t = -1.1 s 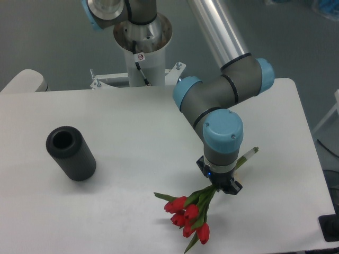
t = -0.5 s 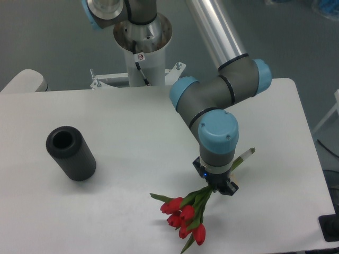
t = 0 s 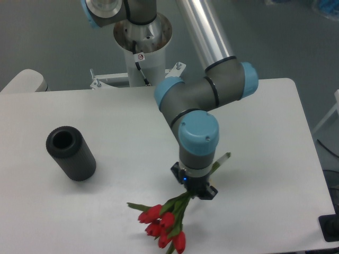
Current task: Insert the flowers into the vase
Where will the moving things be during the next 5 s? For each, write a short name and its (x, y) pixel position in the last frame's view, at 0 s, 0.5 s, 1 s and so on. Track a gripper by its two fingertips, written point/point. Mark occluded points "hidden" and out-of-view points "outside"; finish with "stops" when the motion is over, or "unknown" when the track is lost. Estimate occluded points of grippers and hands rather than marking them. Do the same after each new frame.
red tulip bouquet: (176, 212) (139, 219) (102, 216) (72, 184) (43, 153) (31, 127) (27, 126) (22, 125) (24, 127) (27, 129) (31, 132)
gripper: (193, 194)/(193, 194) (158, 201)/(158, 201) (126, 203)/(126, 203) (95, 193)/(95, 193) (56, 155)/(56, 155) (44, 137)/(44, 137) (37, 128)/(37, 128) (28, 133)/(28, 133) (32, 134)/(32, 133) (38, 139)/(36, 136) (45, 142)/(43, 137)

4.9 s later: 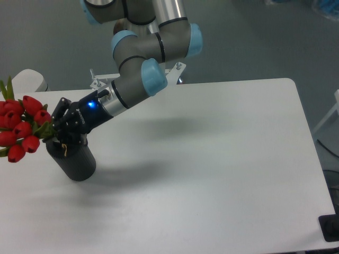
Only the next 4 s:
red tulip bouquet: (31, 131) (37, 137) (49, 141) stops
gripper: (44, 141)/(42, 137) (52, 149)/(47, 134) (74, 153)/(63, 130) (86, 155)/(72, 129) (132, 159)/(111, 133) (181, 178)/(156, 156) (228, 199)/(199, 178) (256, 193)/(230, 171) (270, 188)/(247, 164)

